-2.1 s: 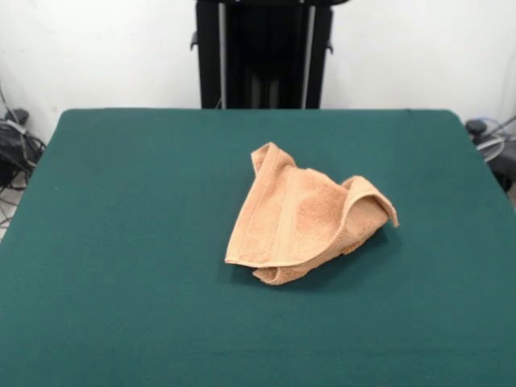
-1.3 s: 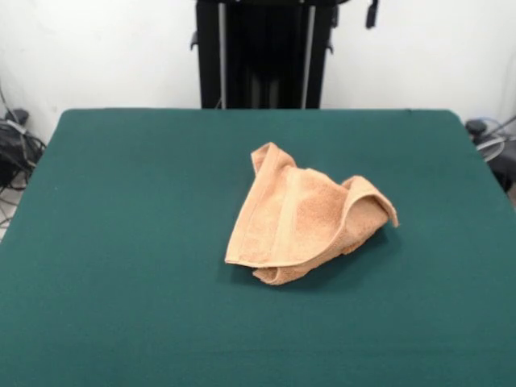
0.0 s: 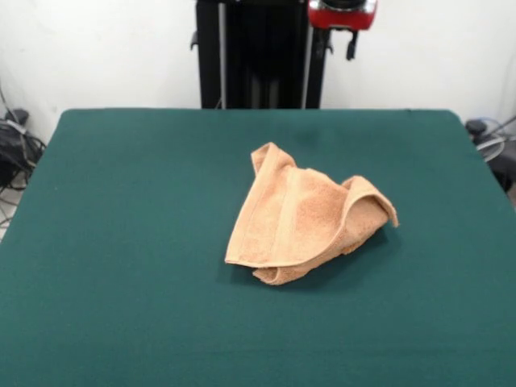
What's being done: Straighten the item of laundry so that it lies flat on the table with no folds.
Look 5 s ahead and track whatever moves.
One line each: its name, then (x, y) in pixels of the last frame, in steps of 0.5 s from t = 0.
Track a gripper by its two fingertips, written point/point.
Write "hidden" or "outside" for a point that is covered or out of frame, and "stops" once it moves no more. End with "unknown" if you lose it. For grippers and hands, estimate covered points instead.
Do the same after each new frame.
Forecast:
gripper: (349, 57)/(325, 56) (348, 60)/(325, 60) (354, 64)/(332, 64) (357, 70)/(335, 70) (357, 85)/(333, 85) (357, 100)/(334, 100) (360, 104)/(336, 105) (362, 105)/(338, 106) (373, 98)/(349, 99) (380, 101)/(355, 102) (379, 105)/(354, 106)

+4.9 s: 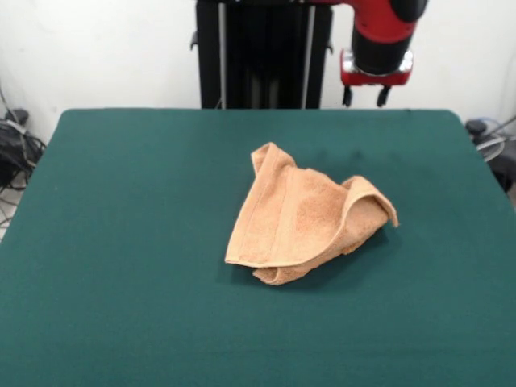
gripper: (379, 104)/(354, 105) (379, 109)/(354, 110) (385, 110)/(360, 111) (388, 116)/(363, 117) (389, 123)/(364, 125) (387, 161)/(360, 162) (389, 184)/(362, 184) (389, 183)/(362, 184) (400, 166)/(373, 167) (423, 135)/(394, 136) (423, 95)/(393, 96)

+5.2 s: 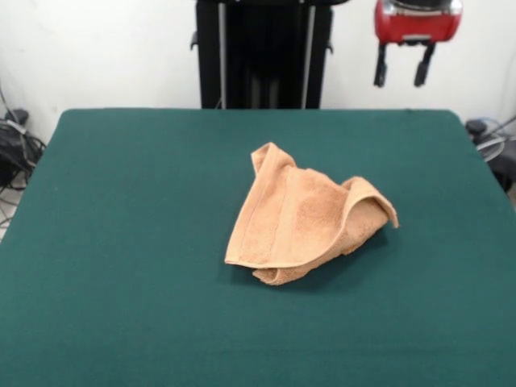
gripper: (419, 85)/(390, 87) (387, 92)/(358, 92) (376, 104)/(349, 104) (377, 104)/(351, 104) (392, 97)/(364, 97) (393, 104)/(365, 104) (396, 126)/(367, 126) (395, 139)/(366, 139) (396, 149)/(367, 149) (409, 165)/(380, 166) (408, 178)/(379, 179)

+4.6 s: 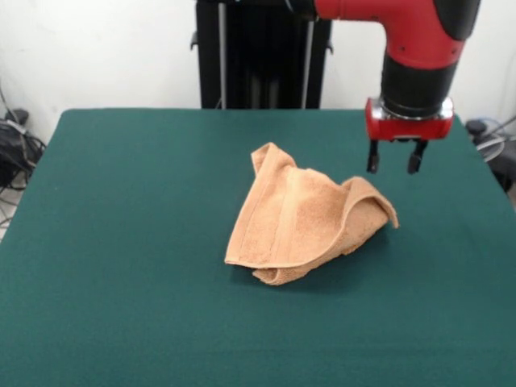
gripper: (410, 171)/(381, 172) (402, 181)/(373, 182) (393, 189)/(365, 190) (397, 191)/(369, 191) (398, 190)/(369, 191) (418, 180)/(389, 181) (437, 175)/(406, 177) (423, 188)/(392, 189) (403, 195)/(372, 196) (402, 205)/(371, 205) (403, 205)/(372, 205)

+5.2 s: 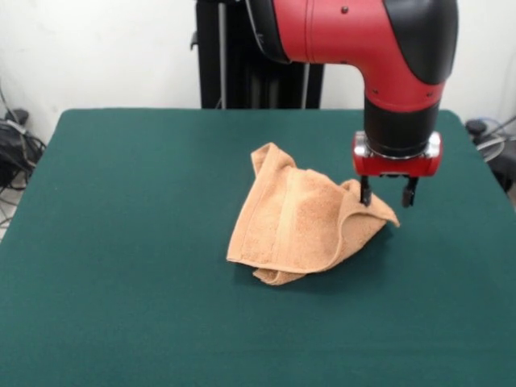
gripper: (405, 205)/(374, 205) (405, 205)/(374, 205) (405, 205)/(374, 205) (405, 205)/(374, 205) (406, 204)/(376, 205) (393, 204)/(392, 204) (399, 202)/(399, 202) (405, 202)/(395, 202) (414, 202)/(383, 202) (407, 205)/(377, 206) (402, 211)/(373, 212)

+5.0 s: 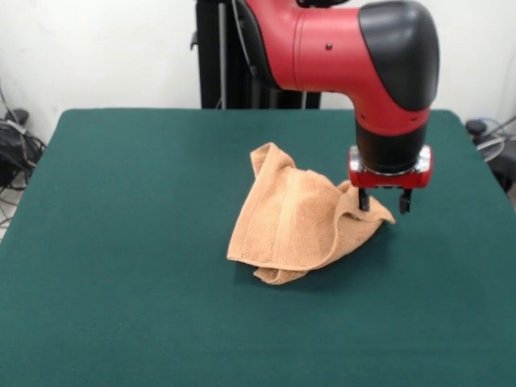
gripper: (402, 211)/(373, 211) (403, 211)/(374, 212) (391, 211)/(391, 211) (396, 210)/(396, 210) (397, 210)/(397, 210) (410, 211)/(381, 212) (410, 211)/(382, 212) (425, 205)/(395, 207) (397, 218)/(369, 217) stops

